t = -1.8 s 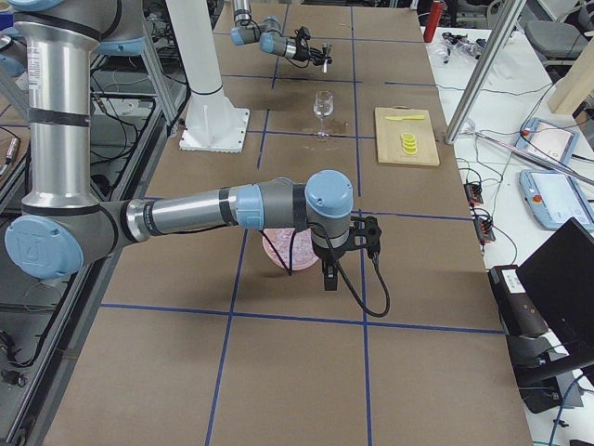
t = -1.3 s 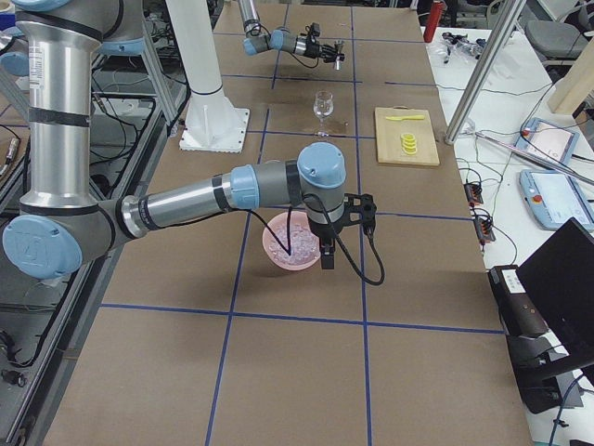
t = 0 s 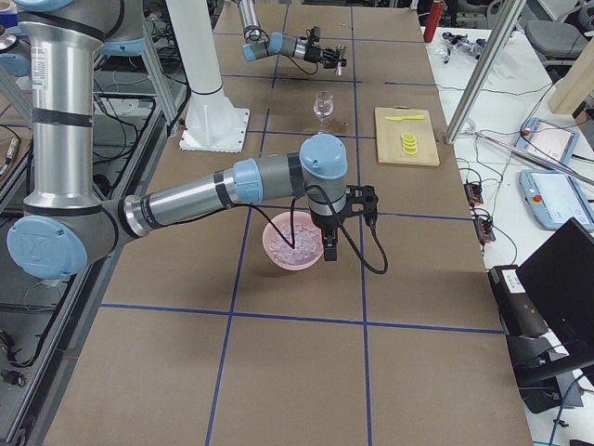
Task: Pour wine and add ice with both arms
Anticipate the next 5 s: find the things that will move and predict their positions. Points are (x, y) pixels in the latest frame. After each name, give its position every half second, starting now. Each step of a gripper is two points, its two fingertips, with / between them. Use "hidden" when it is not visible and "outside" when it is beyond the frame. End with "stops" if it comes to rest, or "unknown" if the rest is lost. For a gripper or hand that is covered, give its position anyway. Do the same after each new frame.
steel jigger: (340, 60) (336, 62) (333, 64) (329, 66) (328, 66) (326, 67) (325, 68) (325, 69) (327, 69) stops
robot's left gripper: (345, 62)/(345, 65) (346, 65)/(345, 68) (340, 67)/(339, 70) (336, 70)/(334, 73) (334, 70)/(333, 74) (333, 71)/(331, 75) (332, 71)/(330, 76) (333, 72)/(331, 77) (337, 69)/(335, 74) stops

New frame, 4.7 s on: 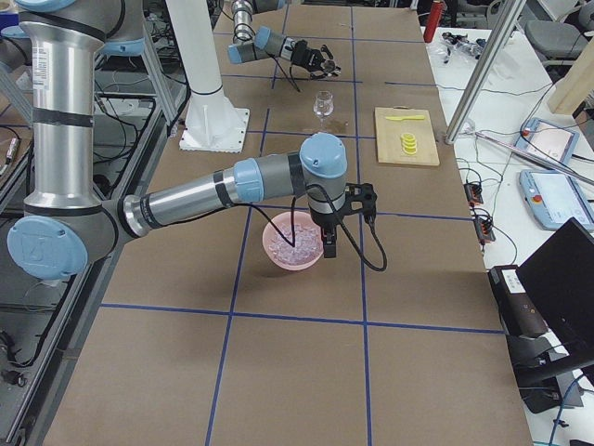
robot's right gripper: (328, 223)/(330, 253) (328, 217)/(329, 248) (328, 216)/(329, 247) (328, 216)/(329, 246) (328, 215)/(329, 246) (328, 216)/(328, 247) (328, 216)/(328, 247) (328, 216)/(328, 247) (330, 212)/(330, 243) (330, 196)/(329, 225) (325, 188)/(324, 214)

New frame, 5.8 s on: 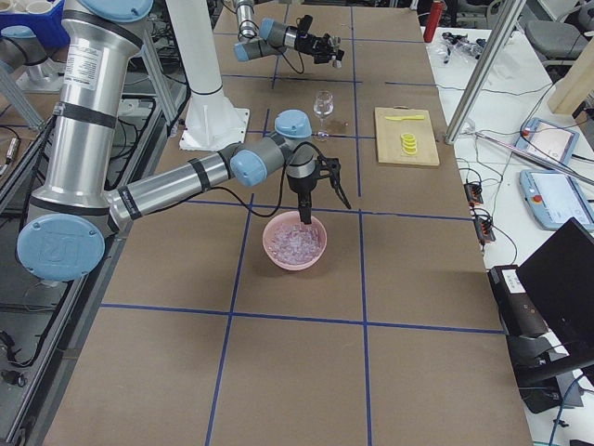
ice cube: (292, 248) (292, 248) hidden hidden hidden hidden (292, 243) (291, 223) (296, 206) (300, 190) (309, 167)
robot's left gripper: (343, 54)/(341, 58) (342, 52)/(340, 56) (342, 51)/(340, 55) (341, 51)/(340, 54) (340, 49)/(338, 53) (339, 49)/(338, 52) (339, 48)/(337, 52) (337, 50)/(336, 53) (332, 51)/(331, 53) (329, 56)/(329, 59) (331, 55)/(330, 58)
robot's right gripper: (308, 200)/(308, 223) (305, 211)/(305, 233) (296, 221)/(297, 243) (293, 227)/(294, 249) (294, 231)/(295, 251) (295, 237)/(295, 249) (294, 238)/(294, 243) (294, 219)/(294, 225) (298, 195)/(298, 201) (304, 184)/(303, 190) (314, 162)/(314, 168)

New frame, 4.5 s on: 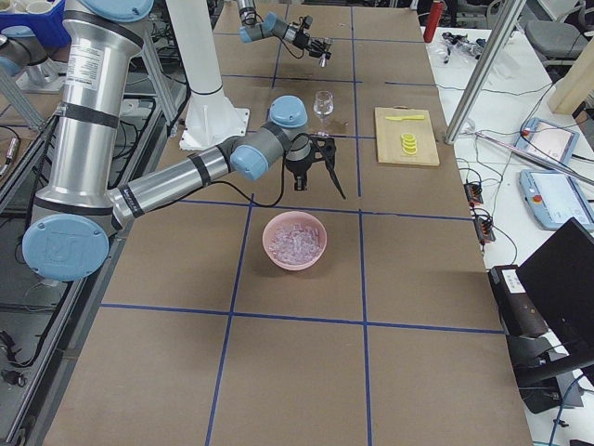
steel jigger: (325, 52) (324, 54) (324, 56) hidden hidden hidden hidden hidden hidden (321, 65) (321, 65)
ice cube: (301, 189) (310, 165) (319, 142) (320, 134) (321, 126) (320, 122) (318, 120) (317, 118) (315, 115) stops
robot's left gripper: (330, 57)/(329, 59) (331, 55)/(330, 58) (328, 59)/(328, 61) (326, 61)/(326, 63) (326, 62)/(326, 64) (326, 64)/(326, 66) (326, 64)/(326, 67) (326, 64)/(326, 67) (326, 64)/(326, 67) (325, 61)/(324, 69) (322, 62)/(321, 72)
robot's right gripper: (304, 183)/(304, 189) (315, 160)/(314, 166) (322, 137)/(322, 142) (324, 126)/(323, 132) (325, 119)/(325, 124) (322, 116)/(322, 122) (321, 115)/(321, 120) (320, 111)/(320, 116) (319, 108)/(318, 114) stops

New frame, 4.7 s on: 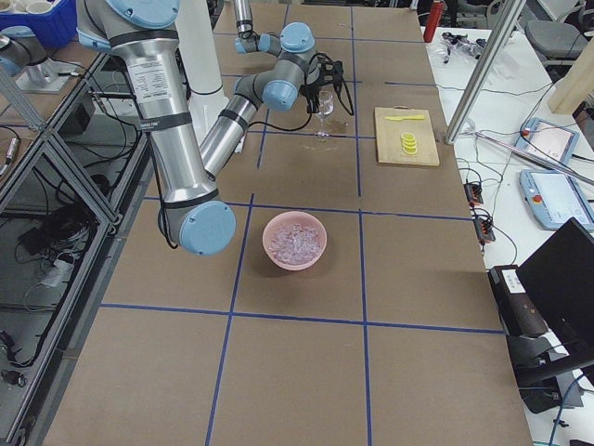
ice cube: (314, 111) (315, 111) (315, 110) (316, 109) (318, 104) (320, 98) (321, 95) stops
robot's left gripper: (324, 60)/(323, 70) (321, 61)/(319, 70) (314, 60)/(311, 70) (305, 63)/(300, 72) (297, 57)/(291, 65) (293, 56)/(287, 64) (291, 53)/(284, 61) (291, 52)/(284, 59) stops
robot's right gripper: (316, 107)/(316, 112) (316, 106)/(316, 112) (317, 107)/(317, 112) (319, 105)/(318, 110) (321, 101)/(321, 106) (322, 93)/(322, 98) (328, 90)/(328, 94) (330, 88)/(330, 93) (324, 89)/(324, 93) stops

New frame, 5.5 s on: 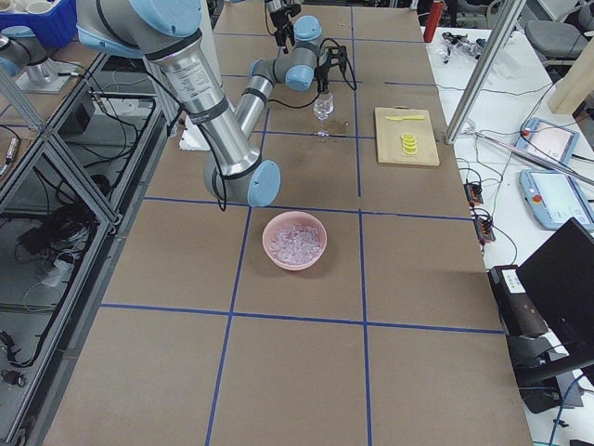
ice cube: (323, 93) (323, 99) (323, 106) (323, 111) (323, 111) (323, 111) hidden hidden (323, 111) stops
robot's left gripper: (293, 48)/(286, 55) (294, 44)/(286, 50) (302, 35)/(293, 40) (320, 21)/(310, 29) (339, 2)/(330, 13) outside/(339, 2) outside/(339, 1) outside/(336, 1) stops
robot's right gripper: (326, 85)/(326, 94) (326, 79)/(325, 96) (327, 76)/(326, 96) (331, 73)/(330, 94) (343, 90)/(342, 111) (349, 125)/(353, 143) (353, 168)/(360, 188) (350, 220)/(359, 246) (340, 262)/(347, 293) (330, 282)/(334, 314) (322, 290)/(324, 324)

